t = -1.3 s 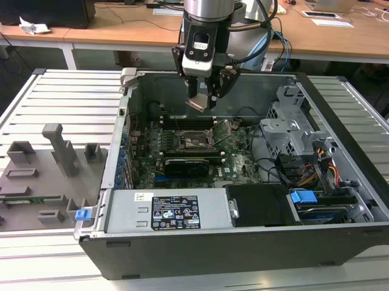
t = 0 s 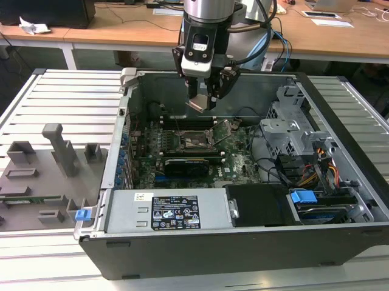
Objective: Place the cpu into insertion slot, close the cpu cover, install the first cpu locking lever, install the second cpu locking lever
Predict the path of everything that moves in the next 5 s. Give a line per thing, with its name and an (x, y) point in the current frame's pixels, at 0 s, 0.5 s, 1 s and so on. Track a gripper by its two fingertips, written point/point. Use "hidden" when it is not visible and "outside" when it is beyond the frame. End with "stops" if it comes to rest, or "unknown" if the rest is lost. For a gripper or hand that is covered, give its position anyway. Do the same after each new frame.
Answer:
cpu chip: (199, 102) (199, 103) (199, 104) (199, 105) (199, 106) (199, 108) (199, 110) (199, 113) (199, 116) (199, 118) (199, 120)
gripper: (209, 108)/(194, 99) (209, 109)/(194, 99) (209, 109)/(194, 100) (209, 111)/(195, 101) (208, 113)/(196, 102) (207, 115)/(196, 104) (206, 117)/(197, 105) (206, 120)/(198, 108) (205, 123)/(198, 110) (204, 126)/(199, 113) (204, 127)/(199, 115)

